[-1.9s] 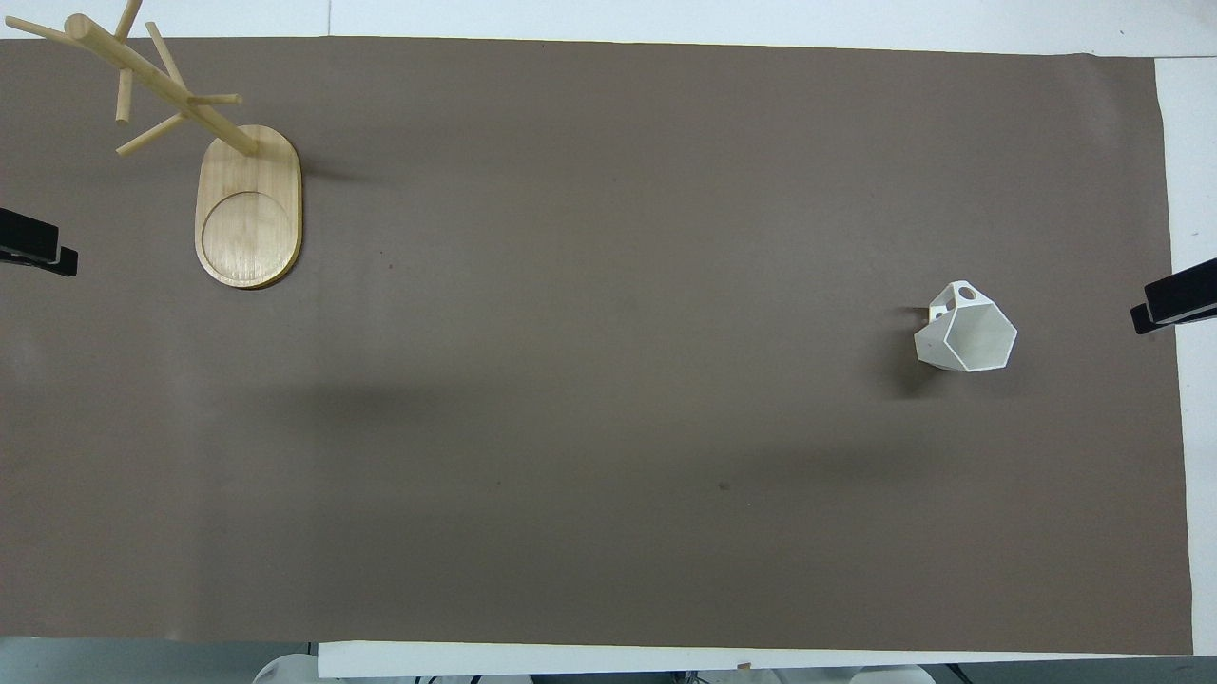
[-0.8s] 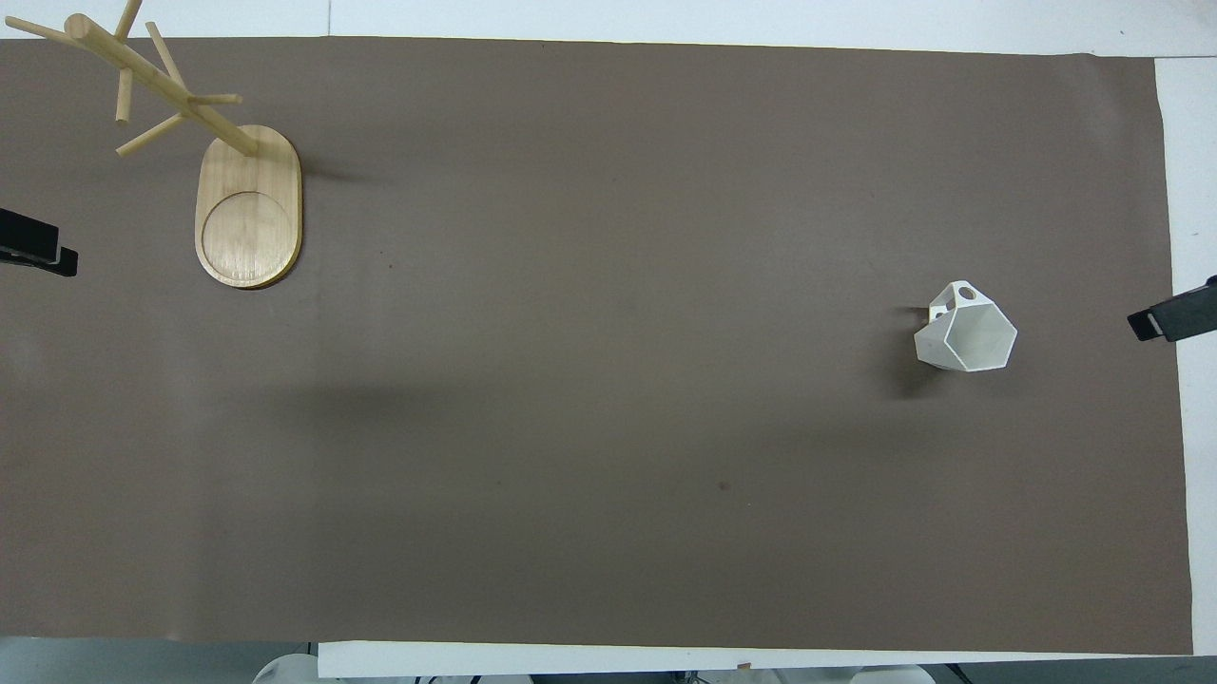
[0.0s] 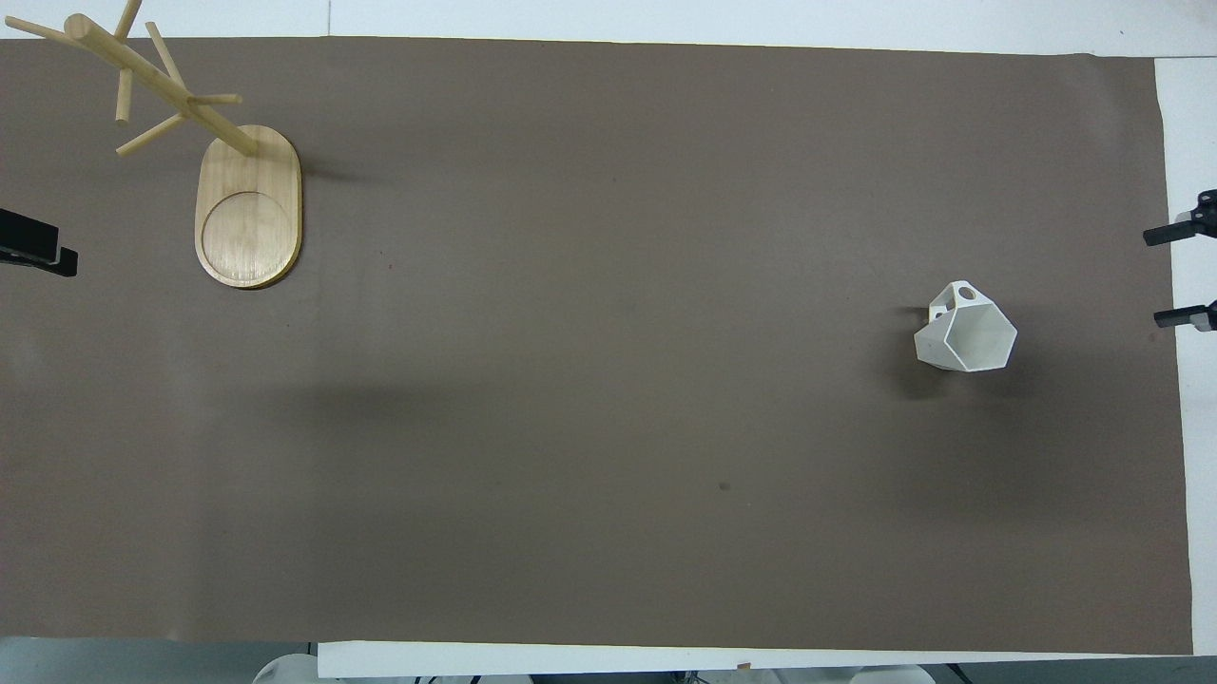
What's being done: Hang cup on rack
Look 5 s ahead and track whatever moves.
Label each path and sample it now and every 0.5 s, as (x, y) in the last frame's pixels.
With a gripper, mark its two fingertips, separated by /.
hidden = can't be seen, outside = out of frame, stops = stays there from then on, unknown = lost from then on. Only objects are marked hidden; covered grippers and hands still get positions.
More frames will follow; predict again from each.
white faceted cup: (966, 329) (966, 329) (966, 329) (966, 329) (966, 329) (960, 329) (956, 329) (949, 325) (901, 272) (672, 245) (515, 273)
robot's left gripper: (60, 263)/outside (60, 263)/outside (60, 263)/outside (60, 263)/outside (60, 263)/outside (60, 263)/outside (60, 263)/outside (60, 263)/outside (60, 263)/outside (60, 263)/outside (136, 281)/(36, 283)
robot's right gripper: (1143, 241)/(1154, 316) (1028, 270)/(1050, 340) (1015, 282)/(1031, 351) (980, 290)/(993, 356) (951, 300)/(964, 365) (945, 303)/(958, 370) (929, 307)/(943, 374) (906, 312)/(919, 367) (871, 256)/(885, 320) (636, 224)/(638, 289) (479, 264)/(469, 326)

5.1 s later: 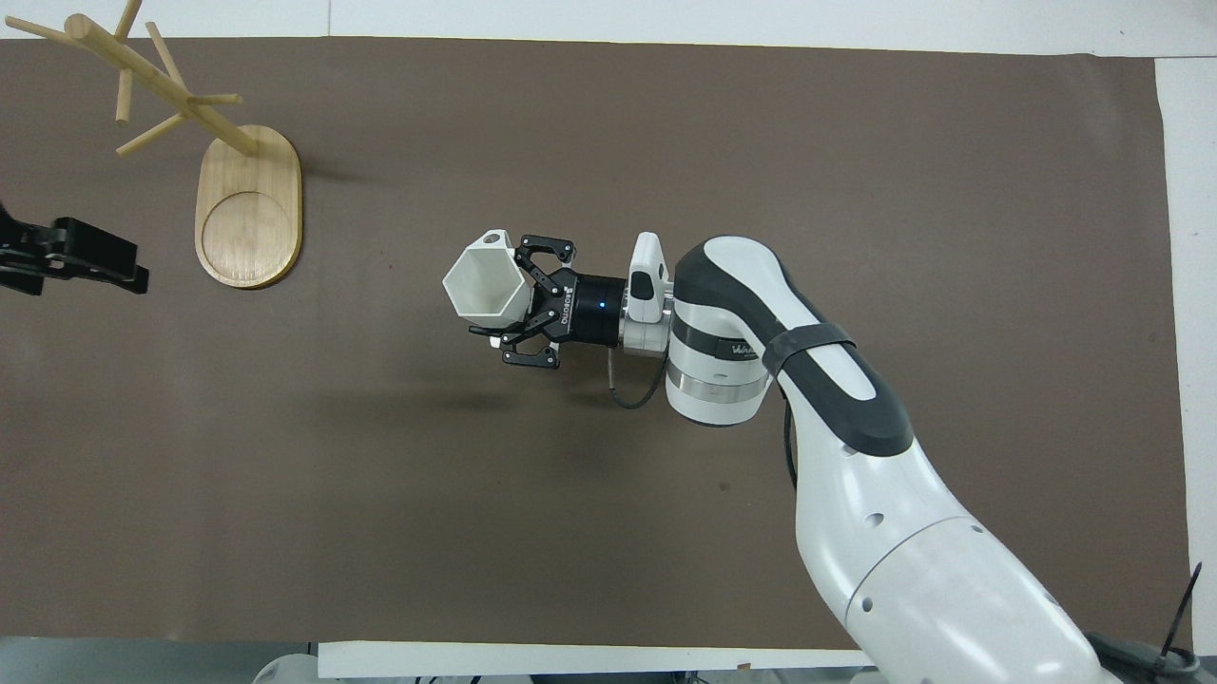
white faceted cup: (489, 281) (466, 287) (468, 287) (470, 287) (469, 287) (433, 229) (360, 134) (315, 97) (296, 107) (274, 112) (257, 129)
robot's left gripper: (178, 289)/(79, 295) (364, 317)/(279, 341) (435, 299)/(359, 327) (440, 302)/(402, 319) (437, 306)/(433, 308) (402, 256)/(399, 258) (324, 142)/(322, 145) (287, 119)/(286, 122) (278, 140)/(277, 143) (256, 143)/(255, 146) (242, 159)/(241, 162)
robot's right gripper: (470, 265)/(459, 327) (460, 268)/(447, 330) (461, 268)/(448, 329) (463, 267)/(450, 329) (461, 270)/(447, 332) (512, 229)/(496, 303) (695, 206)/(700, 280) (922, 211)/(928, 291) (1135, 261)/(1093, 341) outside/(1126, 333) outside/(1125, 338)

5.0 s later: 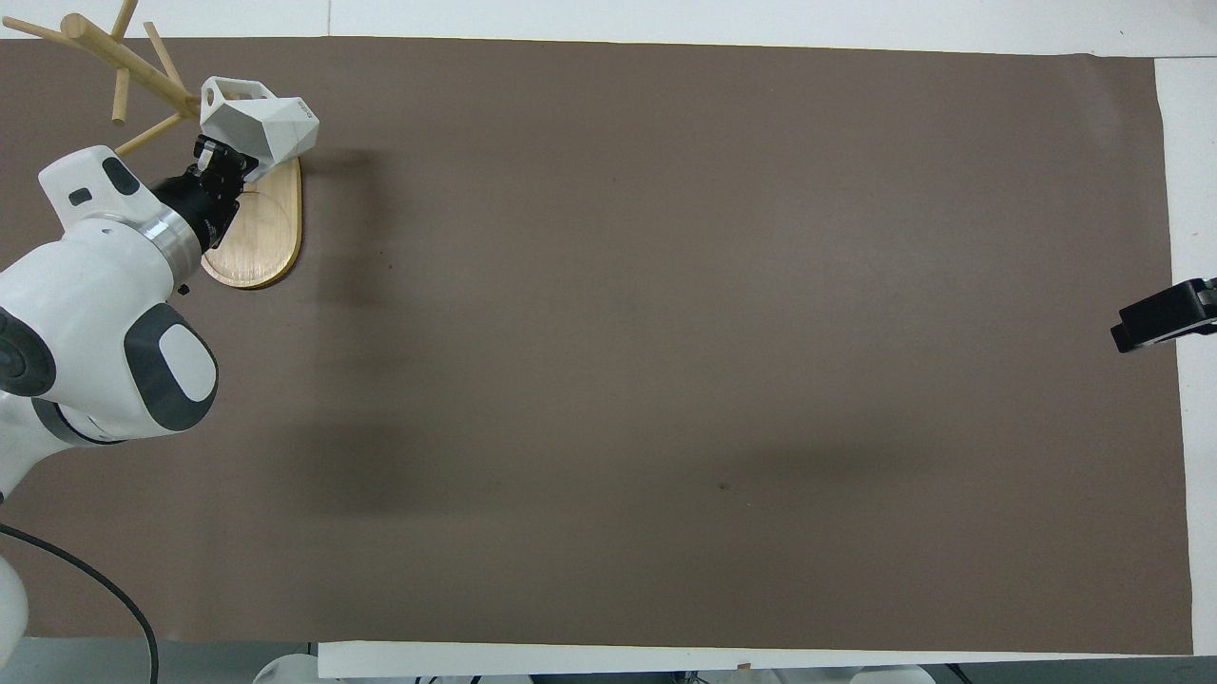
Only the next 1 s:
white faceted cup: (259, 129) (240, 129) (234, 139)
robot's left gripper: (243, 158)/(242, 161) (224, 171)/(221, 193) (166, 173)/(131, 238)

